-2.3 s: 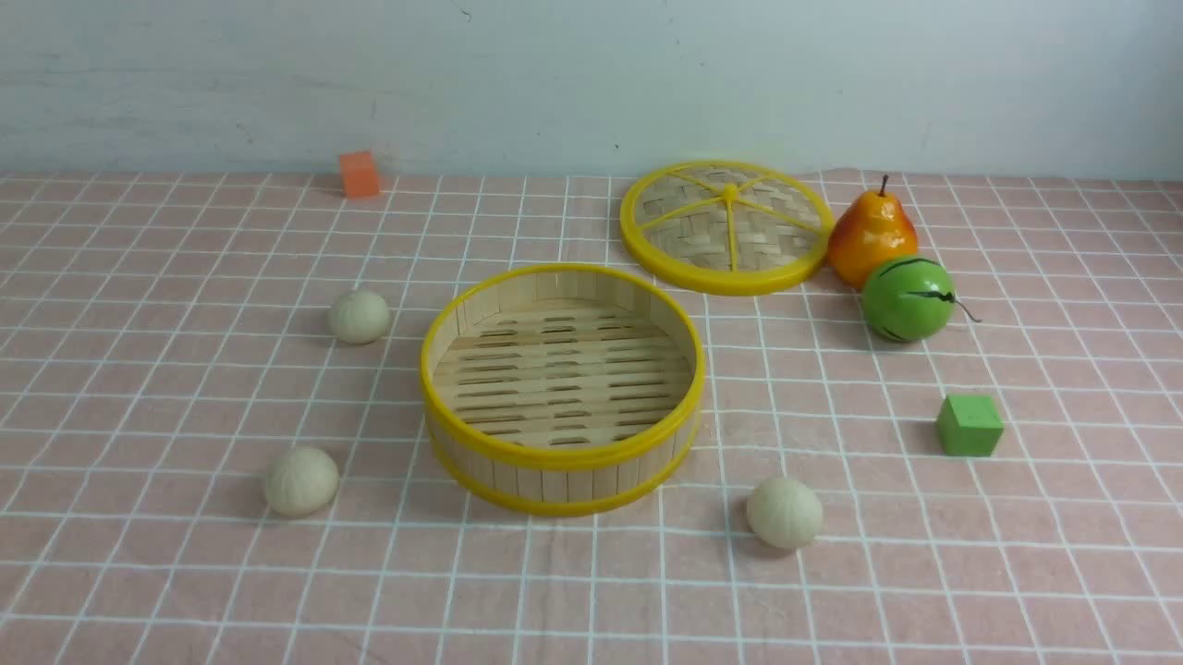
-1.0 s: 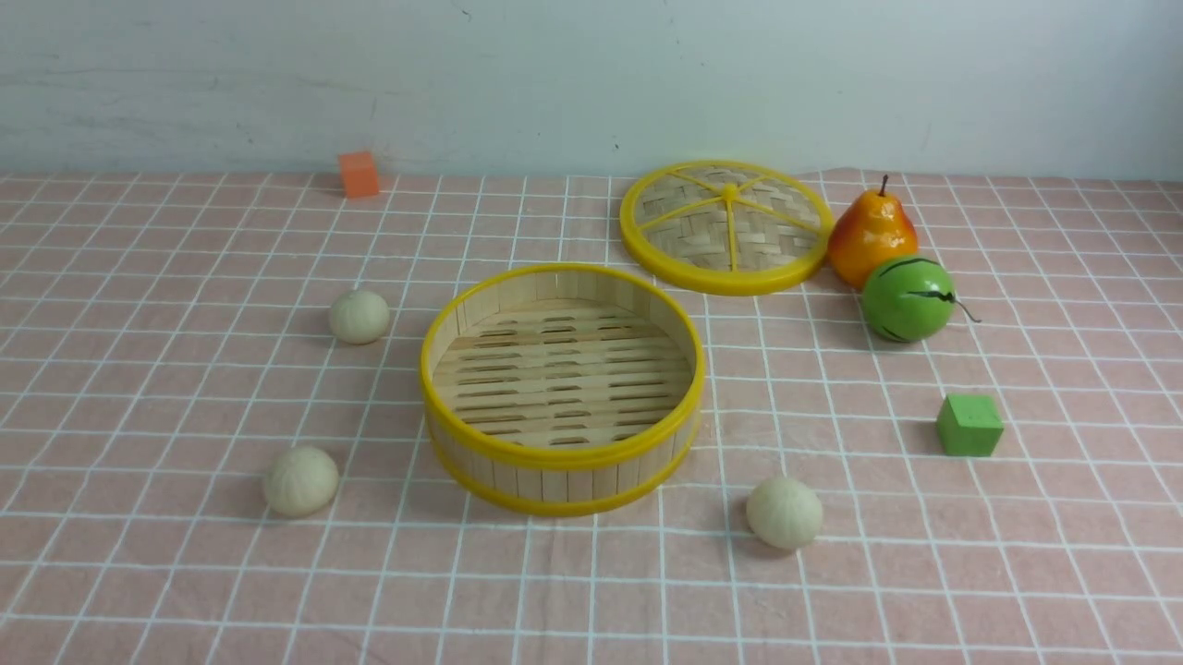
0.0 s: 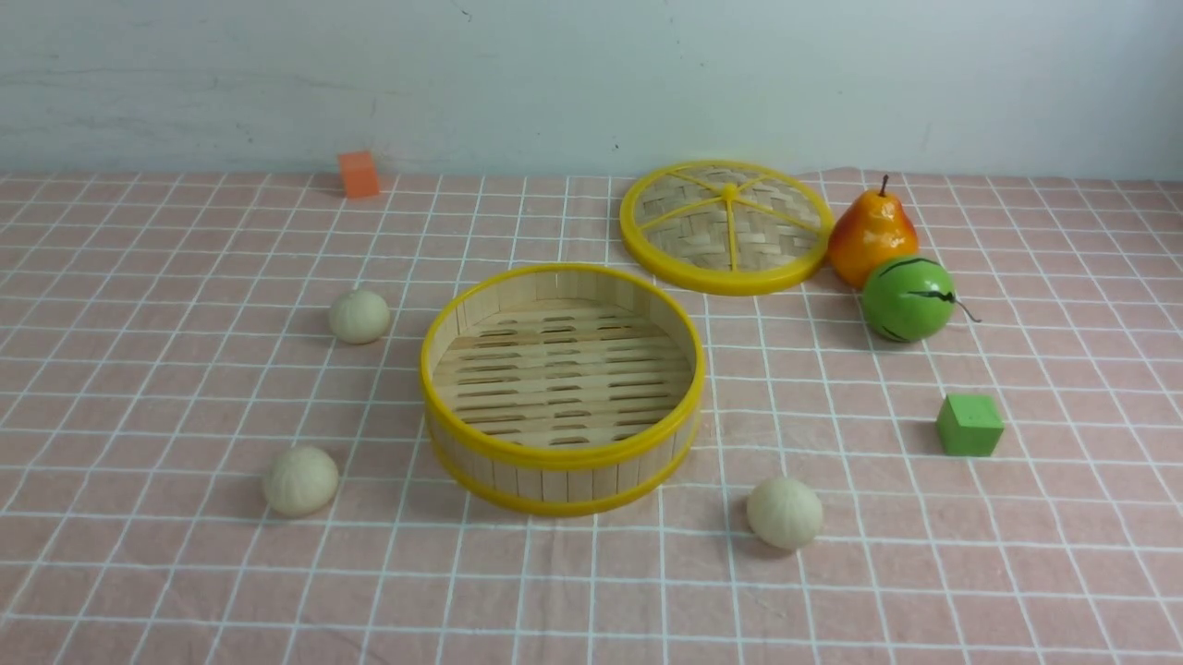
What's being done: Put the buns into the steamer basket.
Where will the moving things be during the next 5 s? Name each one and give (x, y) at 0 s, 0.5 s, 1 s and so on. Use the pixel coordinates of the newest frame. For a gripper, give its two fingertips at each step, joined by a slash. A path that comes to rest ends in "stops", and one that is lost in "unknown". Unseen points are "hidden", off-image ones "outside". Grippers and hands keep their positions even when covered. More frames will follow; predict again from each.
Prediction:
white bun: (299, 480) (299, 480) (299, 480) (299, 480) (310, 464) (383, 408) (518, 348) (510, 342) (510, 342) (510, 342) hidden
white bun: (359, 316) (359, 316) (359, 316) (359, 316) (359, 316) (359, 316) (359, 316) (359, 316) (359, 317) (380, 266) (474, 323)
robot's left gripper: outside outside (59, 331)/(94, 310) (224, 427)/(225, 427) (266, 465)/(315, 460) (443, 301)/(443, 301) (518, 339)/(554, 338) (369, 193)/(432, 190) (349, 291)/(399, 281) (363, 294)/(364, 294) (539, 365)/(543, 365)
robot's right gripper: outside outside (1149, 589)/(1152, 588) (987, 580)/(989, 580) (982, 595)/(984, 594) (972, 574)/(974, 573) (965, 577)/(968, 576) (959, 574)/(963, 572) (948, 568)/(953, 566) (942, 568)/(950, 565) (938, 562)/(947, 559)

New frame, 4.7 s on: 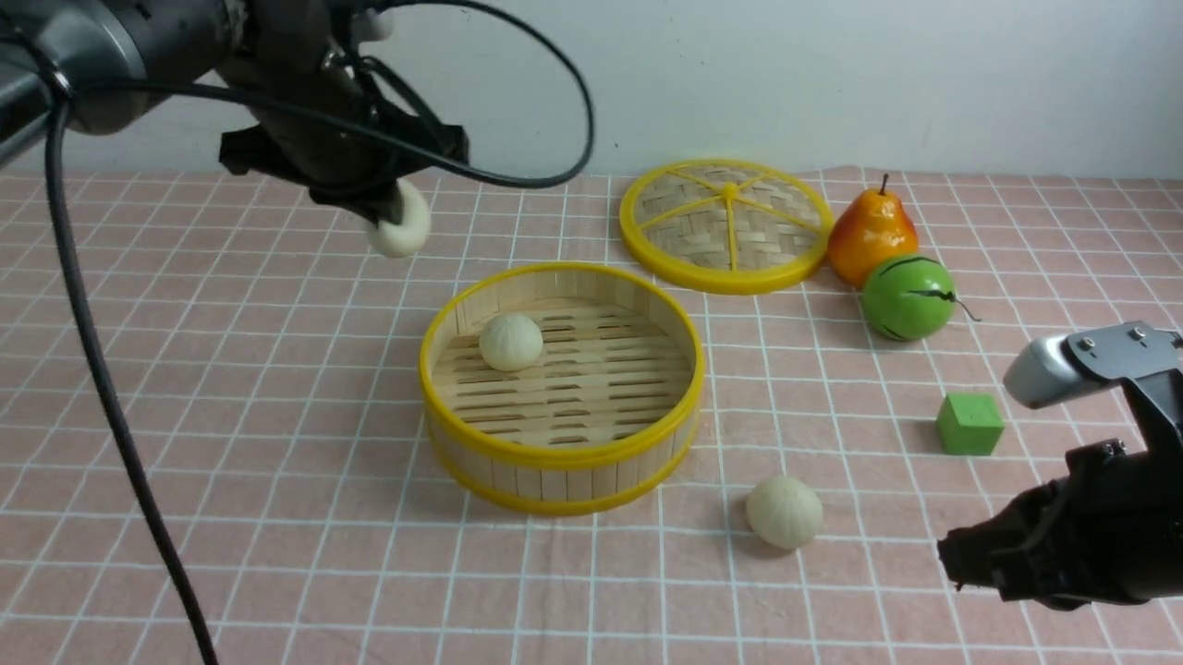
white bun: (397, 220) (542, 414) stops
white bun: (784, 512) (784, 512) (784, 512) (782, 516) (709, 453) (591, 342) stops
robot's left gripper: (411, 210)/(412, 210) (541, 405)/(579, 410) (457, 225)/(497, 228) (186, 429)/(186, 429) (178, 609)/(178, 609) (206, 589)/(206, 589) stops
robot's right gripper: (943, 562)/(951, 559) (925, 574)/(936, 571) (891, 571)/(903, 564) (767, 498)/(802, 486) (756, 438)/(758, 436) (585, 337)/(595, 330) (638, 209)/(682, 184) (957, 242)/(957, 242) outside (1143, 656)/(1145, 655) outside

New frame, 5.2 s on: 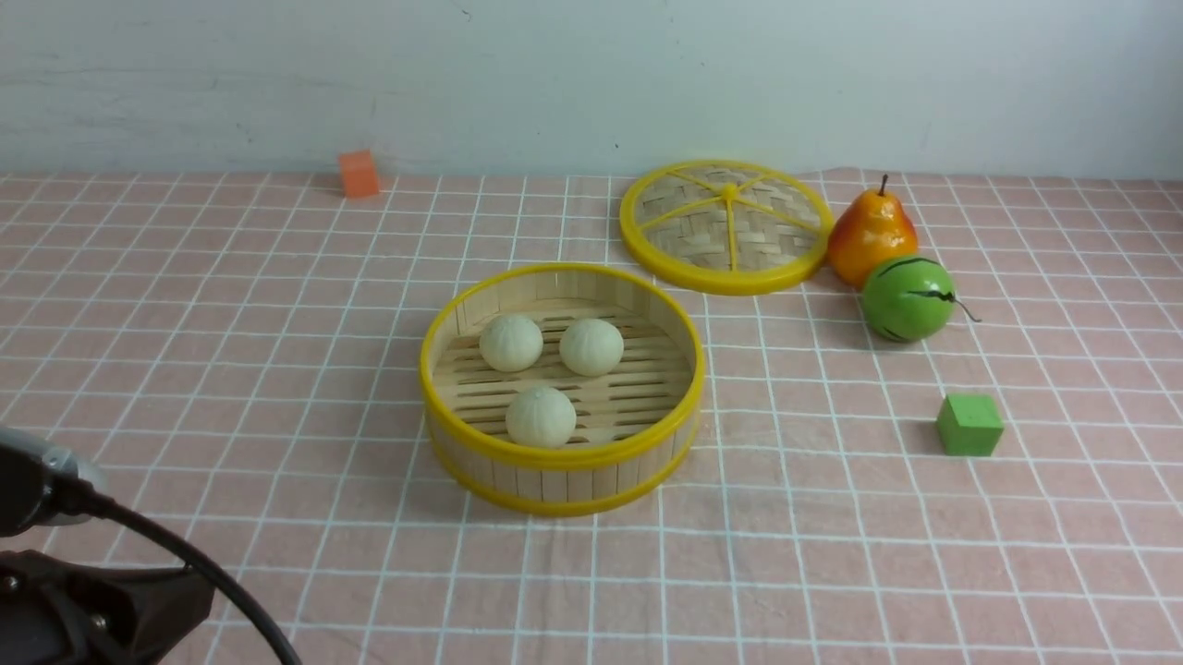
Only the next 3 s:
robot's left gripper: (201, 591)/(207, 594) (171, 634)/(178, 637) outside outside stops

